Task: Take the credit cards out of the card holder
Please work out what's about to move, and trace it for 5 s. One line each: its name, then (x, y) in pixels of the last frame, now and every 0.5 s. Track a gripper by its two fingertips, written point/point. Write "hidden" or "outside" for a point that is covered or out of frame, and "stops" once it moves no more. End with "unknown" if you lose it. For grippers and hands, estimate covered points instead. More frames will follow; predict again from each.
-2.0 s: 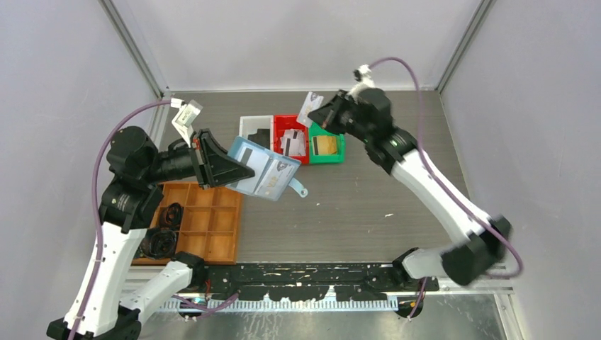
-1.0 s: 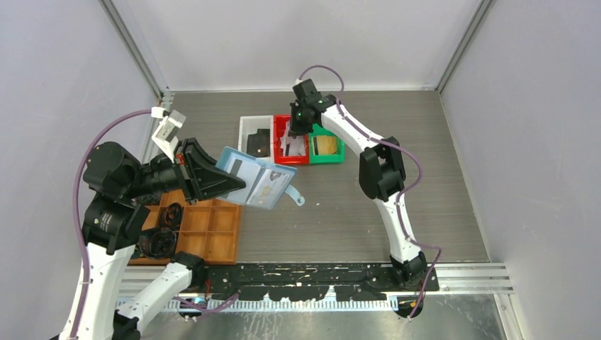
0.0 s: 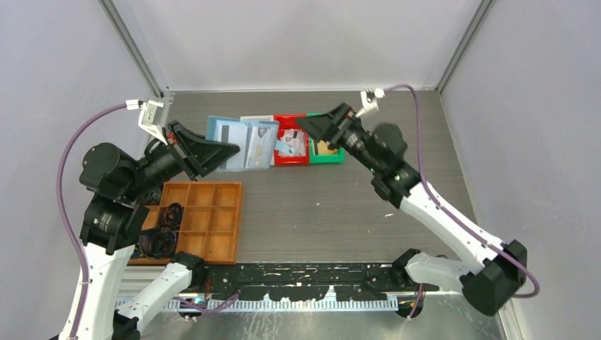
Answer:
blue card holder: (242, 144) (240, 132) (240, 128) (244, 151) (248, 181) (252, 209) (246, 214) (251, 203) (258, 189) (260, 189) (262, 198)
white credit card: (262, 145) (260, 132) (260, 128) (257, 147) (253, 171) (254, 197) (249, 200) (252, 189) (256, 176) (255, 177) (251, 188)
robot's left gripper: (238, 142)/(239, 143) (238, 127)/(239, 127) (237, 127)/(238, 127) (227, 135)/(242, 141) (221, 140)/(238, 171) (241, 173)/(248, 200) (248, 192)/(248, 209) (251, 197)/(251, 199) (254, 167)/(255, 168) (251, 165)/(256, 172) (257, 186)/(255, 191)
robot's right gripper: (296, 119)/(309, 125) (265, 153)/(266, 154) (255, 142)/(250, 142) (258, 145)/(258, 145) (260, 186)/(261, 184) (264, 212)/(265, 209) (257, 215)/(258, 213) (255, 215)/(258, 205) (264, 182)/(266, 179) (263, 177)/(263, 177) (258, 191)/(258, 189)

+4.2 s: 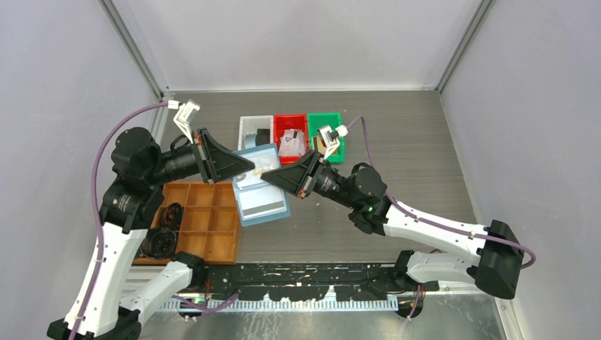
blue card holder: (259, 184) (261, 193) (263, 203) (261, 184) (260, 167) (261, 163) (260, 155) (260, 155) (261, 156) (261, 157) (268, 165)
white credit card: (257, 172) (253, 182) (251, 192) (250, 177) (249, 163) (250, 159) (250, 153) (254, 154) (257, 156) (261, 158) (268, 166)
robot's left gripper: (253, 163)/(254, 164) (257, 177)/(257, 182) (255, 194)/(254, 197) (255, 186)/(256, 188) (250, 163)/(252, 163) (253, 158)/(254, 158) (252, 151)/(253, 151) (254, 147)/(255, 146) (258, 152)/(258, 151) (258, 151)/(258, 151) (260, 157)/(260, 157)
robot's right gripper: (262, 172)/(263, 172) (257, 185)/(258, 184) (259, 195)/(259, 194) (267, 170)/(276, 163) (267, 159)/(273, 159) (256, 166)/(259, 169) (256, 162)/(257, 163) (256, 155)/(256, 155) (270, 163)/(270, 163) (267, 160)/(267, 161) (274, 167)/(274, 167)

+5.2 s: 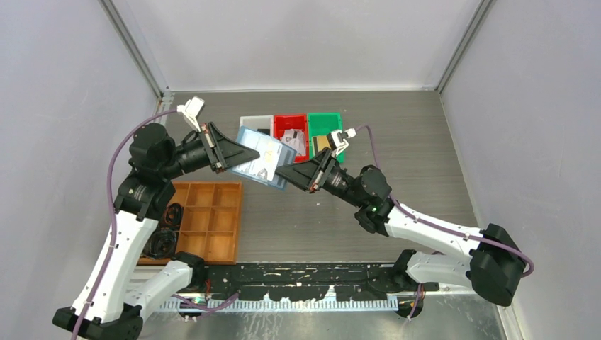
blue card holder: (263, 158) (264, 156) (264, 156) (265, 158) (261, 154) (253, 146) (249, 154) stops
white credit card: (266, 159) (266, 158) (266, 158) (270, 161) (280, 162) (302, 156) (298, 134) (293, 137) (293, 141) stops
robot's left gripper: (258, 154)/(259, 153) (256, 152)/(257, 151) (256, 152)/(257, 151) (256, 153)/(257, 152) (254, 149)/(254, 148) (245, 140)/(246, 140) (237, 150)/(239, 151) stops
robot's right gripper: (277, 167)/(276, 169) (276, 162)/(274, 164) (271, 162)/(271, 162) (278, 164)/(278, 164) (288, 169)/(288, 169) (305, 172)/(305, 172) (306, 134)/(306, 134) (293, 139)/(293, 139) (288, 137)/(295, 138) (296, 115)/(306, 119) (283, 190)/(281, 184)

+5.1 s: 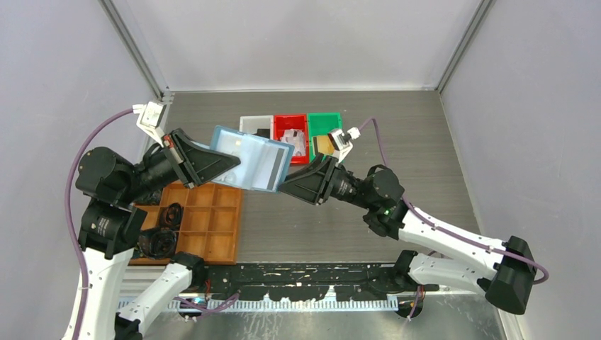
blue card holder: (250, 159) (252, 163) (254, 166) (246, 179) (245, 183) (248, 185) stops
robot's left gripper: (239, 154)/(240, 155) (240, 156)/(241, 157) (239, 156)/(244, 162) (243, 162)/(246, 165) stops
robot's right gripper: (278, 184)/(276, 180) (273, 173)/(272, 171) (281, 173)/(281, 172) (268, 183)/(269, 182) (267, 186)/(268, 185) (271, 189)/(272, 188) (275, 185)/(276, 184) (277, 179)/(278, 179) (275, 179)/(276, 179) (271, 180)/(276, 177) (285, 189)/(288, 187)

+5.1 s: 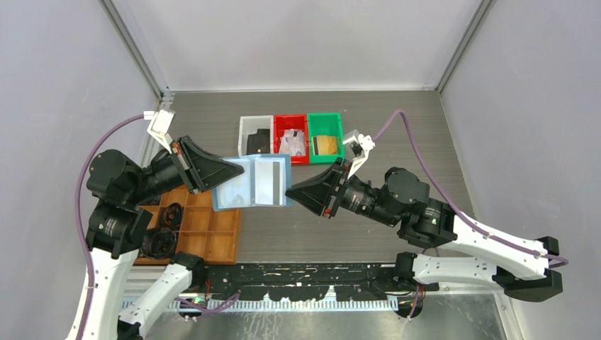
robot's left gripper: (243, 164)/(244, 165) (242, 165)/(242, 166) (242, 166)/(242, 167) (241, 166)/(241, 167) (241, 166)/(241, 167) (240, 167)/(240, 169) (241, 167)/(241, 169) (242, 161)/(244, 164) (242, 158)/(242, 160) (237, 154)/(234, 157) (241, 160)/(239, 165)
robot's right gripper: (286, 190)/(288, 188) (280, 192)/(281, 190) (283, 192)/(284, 190) (284, 192)/(285, 189) (270, 200)/(275, 192) (258, 207)/(262, 195) (260, 191)/(261, 189) (269, 191)/(270, 190) (274, 187)/(275, 186) stops

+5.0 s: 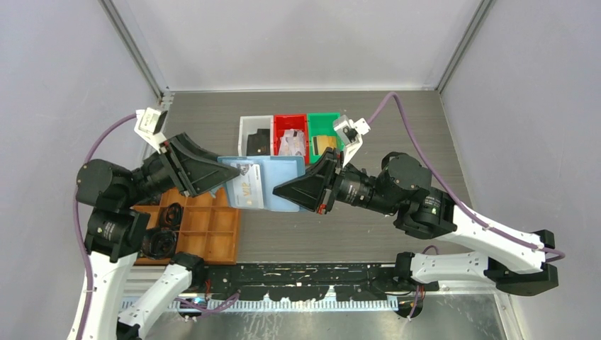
robot's left gripper: (241, 161)/(239, 165) (245, 178)/(243, 181) (246, 188)/(245, 191) (246, 178)/(246, 179) (250, 176)/(251, 176) (252, 185)/(253, 186) (253, 183)/(253, 184) (252, 177)/(252, 178) (253, 170)/(253, 171) (252, 169)/(252, 169) (255, 174)/(255, 175)
robot's right gripper: (274, 188)/(275, 186) (271, 189)/(272, 187) (271, 187)/(272, 185) (288, 174)/(299, 165) (260, 178)/(273, 164) (267, 196)/(276, 189) (261, 190)/(268, 185) (259, 183)/(263, 181) (259, 177)/(261, 176) (257, 175)/(257, 175) (265, 180)/(265, 180)

